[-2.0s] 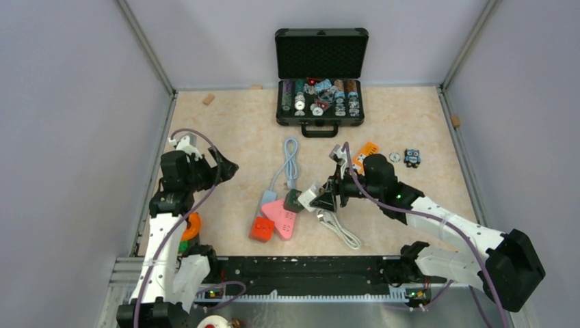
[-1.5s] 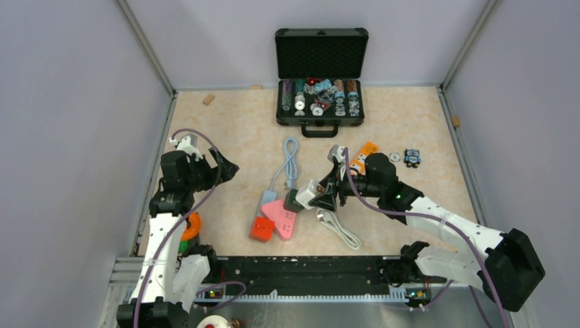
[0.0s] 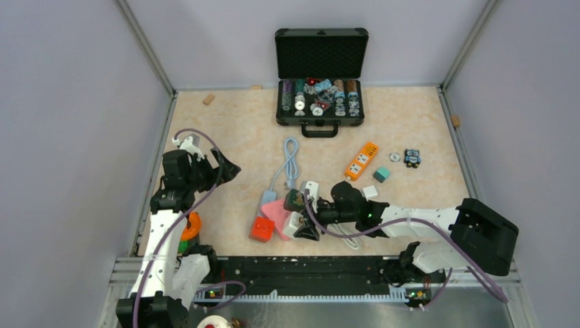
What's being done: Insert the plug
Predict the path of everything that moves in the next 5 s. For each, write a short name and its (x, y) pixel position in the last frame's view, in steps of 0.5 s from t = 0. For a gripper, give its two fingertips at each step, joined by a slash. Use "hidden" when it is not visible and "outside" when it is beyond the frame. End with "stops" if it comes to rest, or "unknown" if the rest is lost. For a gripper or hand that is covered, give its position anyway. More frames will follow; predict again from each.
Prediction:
white cube adapter: (294, 224) (291, 220) (291, 220) (290, 221) (287, 222) (280, 219) (275, 216) hidden hidden hidden hidden
pink triangular socket: (280, 217) (279, 217) (279, 217) (278, 217) (276, 217) (269, 214) (263, 210) (263, 208) (265, 206) (261, 202) (258, 199)
red cube adapter: (262, 229) (262, 229) (262, 229) (261, 229) (259, 228) (251, 223) (244, 217) (243, 214) (245, 211) (241, 207) (238, 202)
light blue power strip: (265, 214) (265, 214) (265, 214) (264, 214) (262, 213) (256, 208) (250, 203) (251, 200) (253, 197) (251, 194) (248, 191)
robot's left gripper: (218, 177)/(239, 168) (219, 177)/(239, 168) (220, 178)/(240, 168) (221, 178)/(240, 168) (221, 178)/(241, 168) (222, 178)/(241, 168) (224, 186)/(241, 174) (239, 204)/(255, 192) (245, 198)/(258, 190) (248, 191)/(259, 185) (246, 185)/(255, 179)
robot's right gripper: (294, 233)/(297, 219) (291, 228)/(295, 214) (291, 229)/(294, 215) (292, 229)/(294, 215) (289, 231)/(292, 217) (281, 230)/(285, 215) (276, 226)/(282, 211) (273, 222)/(279, 209) (273, 220)/(280, 206) (269, 216)/(276, 204) (262, 214)/(271, 202)

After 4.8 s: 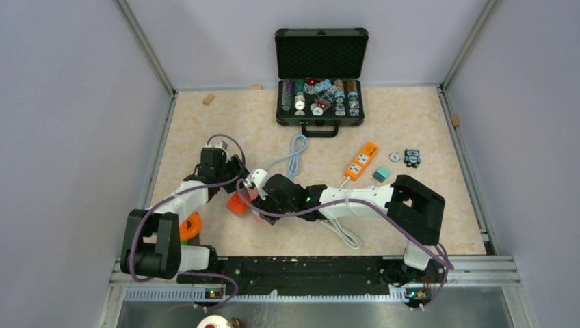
orange power strip: (362, 160) (362, 160) (362, 160) (362, 160) (362, 160) (362, 160) (357, 155) (343, 159) (323, 172) (311, 180) (312, 180)
coiled white cord: (340, 228) (340, 228) (340, 228) (340, 228) (340, 228) (340, 228) (340, 224) (341, 228) (344, 241) (346, 250) (346, 250)
robot's left gripper: (246, 186)/(256, 180) (243, 185)/(254, 178) (239, 185)/(254, 177) (232, 189)/(253, 179) (228, 181)/(250, 174) (215, 180)/(240, 174) stops
robot's right gripper: (264, 215)/(272, 202) (261, 215)/(270, 203) (259, 215)/(269, 203) (264, 219)/(278, 199) (289, 209)/(309, 191) (335, 185)/(360, 185) (331, 177)/(347, 178) (333, 175)/(334, 175) (318, 198)/(318, 198) (303, 212)/(319, 210) (314, 213)/(337, 208)

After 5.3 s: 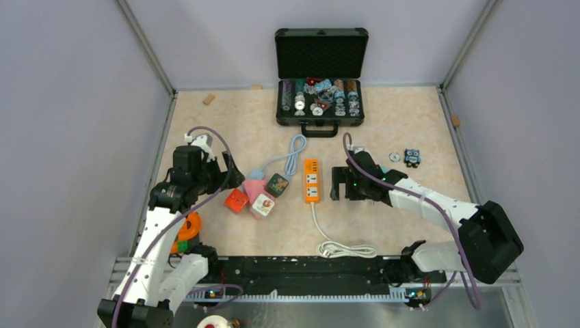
small white charger plug: hidden (371, 194) (371, 194) (364, 194) (344, 199) (315, 208) (305, 211) (302, 210) (293, 203) (282, 193) hidden
robot's left gripper: (218, 183)/(243, 177) (219, 184)/(244, 178) (221, 183)/(245, 177) (221, 183)/(245, 178) (237, 186)/(258, 181) (277, 202)/(293, 197) (299, 213)/(312, 207) (307, 210)/(311, 209) (291, 206)/(297, 206) (278, 189)/(285, 190) (283, 179)/(289, 179)
robot's right gripper: (332, 195)/(356, 194) (355, 192)/(382, 192) (362, 195)/(379, 196) (360, 194)/(370, 194) (334, 205)/(343, 201) (307, 219)/(314, 211) (302, 213)/(308, 204) (302, 213)/(308, 205) (302, 216)/(321, 200) (328, 207)/(348, 206) (338, 210)/(360, 211)

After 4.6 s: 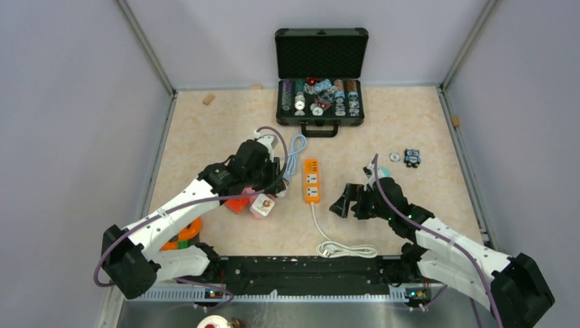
robot's left gripper: (278, 186)/(284, 187) (286, 176)/(293, 176) (295, 170)/(302, 171) (298, 173)/(305, 173) (303, 172)/(310, 172) (304, 172)/(310, 172) (304, 173)/(311, 173) (305, 171)/(312, 170) (305, 173)/(312, 172) (306, 179)/(313, 178) (294, 188)/(319, 189)
robot's right gripper: (331, 207)/(350, 207) (342, 209)/(365, 211) (347, 207)/(370, 208) (347, 206)/(370, 208) (347, 205)/(370, 207) (347, 205)/(370, 207) (347, 204)/(370, 205) (347, 199)/(370, 201) stops

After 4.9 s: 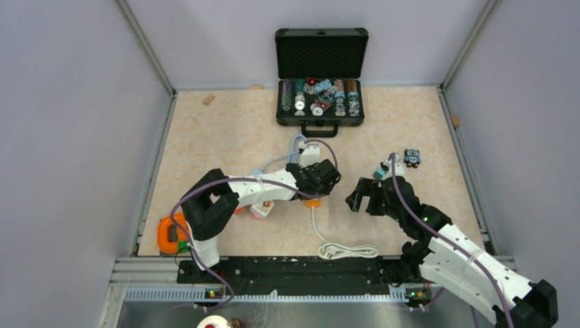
teal charger plug: (382, 174) hidden hidden hidden (377, 171) hidden hidden (334, 195) (324, 205) (314, 214) (312, 212)
robot's left gripper: (296, 186)/(320, 186) (309, 172)/(334, 176) (293, 189)/(311, 189) (288, 195)/(305, 195) (284, 197)/(302, 197) (285, 198)/(302, 198) (283, 197)/(301, 197) (275, 196)/(295, 195) (290, 204)/(306, 200) (307, 215)/(316, 211) (312, 213)/(315, 211)
robot's right gripper: (347, 199)/(371, 201) (348, 196)/(373, 198) (364, 175)/(390, 181) (364, 178)/(389, 183) (359, 166)/(380, 168) (361, 170)/(379, 172) (366, 172)/(375, 172) (343, 188)/(351, 186) (317, 222)/(322, 214) (311, 220)/(316, 212) (312, 218)/(317, 210)

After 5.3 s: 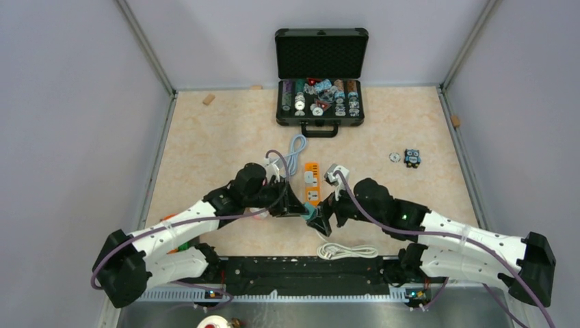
teal charger plug: (310, 211) (293, 201) (285, 198) hidden hidden hidden hidden hidden hidden hidden hidden
robot's left gripper: (304, 212)/(308, 211) (285, 202)/(290, 202) (281, 195)/(287, 195) (289, 190)/(295, 191) (304, 186)/(310, 187) (304, 188)/(311, 189) (304, 191)/(311, 191) (306, 192)/(312, 192) (305, 193)/(311, 193) (305, 195)/(311, 195) (296, 191)/(323, 194)
robot's right gripper: (307, 222)/(322, 202) (323, 199)/(344, 192) (348, 199)/(369, 204) (353, 199)/(375, 204) stops

